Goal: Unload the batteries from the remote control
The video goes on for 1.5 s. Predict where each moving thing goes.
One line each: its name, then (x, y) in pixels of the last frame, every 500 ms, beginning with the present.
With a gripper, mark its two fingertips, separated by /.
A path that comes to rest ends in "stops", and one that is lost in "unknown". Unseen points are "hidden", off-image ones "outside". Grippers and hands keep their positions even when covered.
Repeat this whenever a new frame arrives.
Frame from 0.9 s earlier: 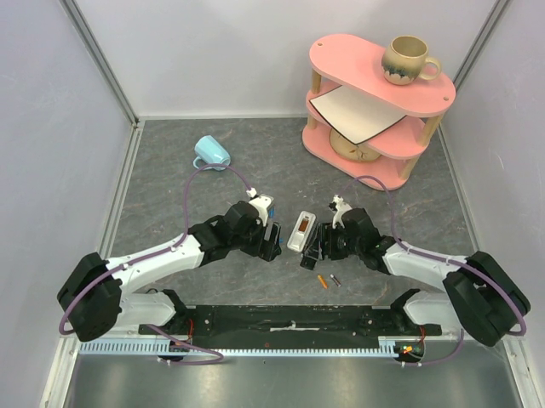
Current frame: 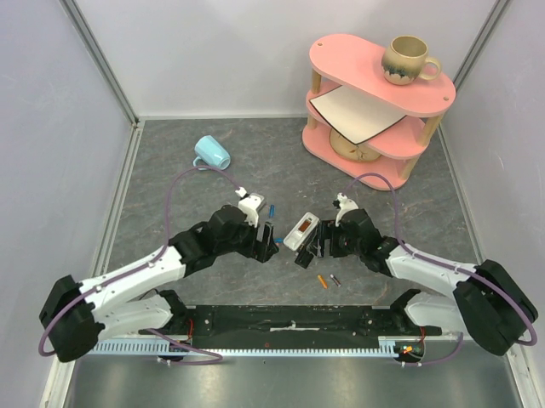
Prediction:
robot's left gripper: (256, 238)/(277, 248) (247, 225)/(269, 238) (236, 218)/(259, 230) (226, 217)/(250, 226)
robot's right gripper: (310, 247)/(329, 245) (317, 238)/(340, 234) (329, 226)/(353, 222) (341, 221)/(367, 218)

